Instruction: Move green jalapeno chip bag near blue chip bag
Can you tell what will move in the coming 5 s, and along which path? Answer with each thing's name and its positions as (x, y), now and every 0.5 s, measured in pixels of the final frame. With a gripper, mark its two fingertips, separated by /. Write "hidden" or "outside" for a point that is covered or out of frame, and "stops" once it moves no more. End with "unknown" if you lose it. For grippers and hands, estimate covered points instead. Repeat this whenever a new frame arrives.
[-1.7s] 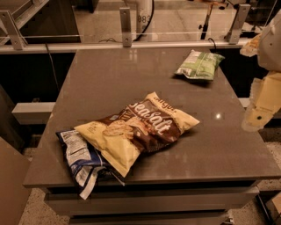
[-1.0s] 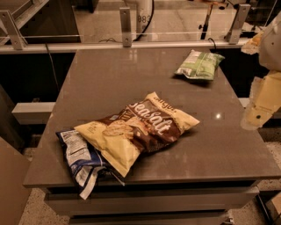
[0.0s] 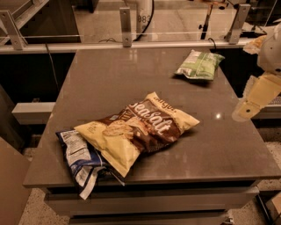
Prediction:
green jalapeno chip bag: (200, 65) (200, 65) (200, 65) (200, 65) (200, 65) (200, 65) (200, 65) (199, 65) (195, 65) (190, 66) (188, 68)
robot gripper: (238, 117)/(245, 49) (231, 109)/(248, 48) (226, 103)/(248, 46) (221, 97)/(248, 45) (216, 95)/(245, 48) (209, 94)/(240, 52) (201, 90)/(231, 53) (194, 87)/(221, 56) (192, 85)/(212, 60) (191, 84)/(206, 64) (191, 83)/(203, 66)

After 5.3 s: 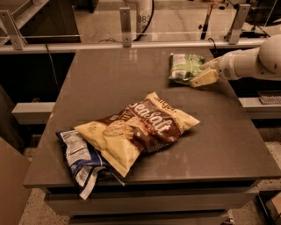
green jalapeno chip bag: (186, 69) (186, 69) (186, 69) (186, 68) (186, 67) (183, 66) (174, 64) (168, 63) (164, 63) (159, 64) (152, 64)
robot gripper: (191, 83)/(202, 67) (191, 83)/(202, 67) (191, 83)/(201, 68) (191, 83)/(203, 65) (191, 83)/(212, 58) (186, 83)/(212, 53) (171, 85)/(191, 48) (162, 84)/(179, 48) (159, 78)/(170, 52) (155, 71)/(161, 56) (150, 66)/(151, 61)

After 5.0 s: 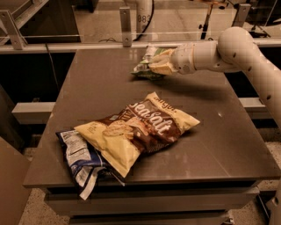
green jalapeno chip bag: (152, 64) (140, 61) (134, 57) (121, 54) (99, 54) (87, 57) (89, 63) (100, 71) (111, 79) (108, 88) (102, 110)
robot gripper: (150, 66)/(151, 61) (140, 60)/(141, 54) (133, 56)/(135, 51) (120, 54)/(122, 47) (99, 53)/(99, 46) (87, 55)/(86, 48) (86, 62)/(86, 53) (98, 70)/(98, 61) (110, 78)/(111, 69) (108, 82)/(109, 66) (108, 94)/(106, 57)

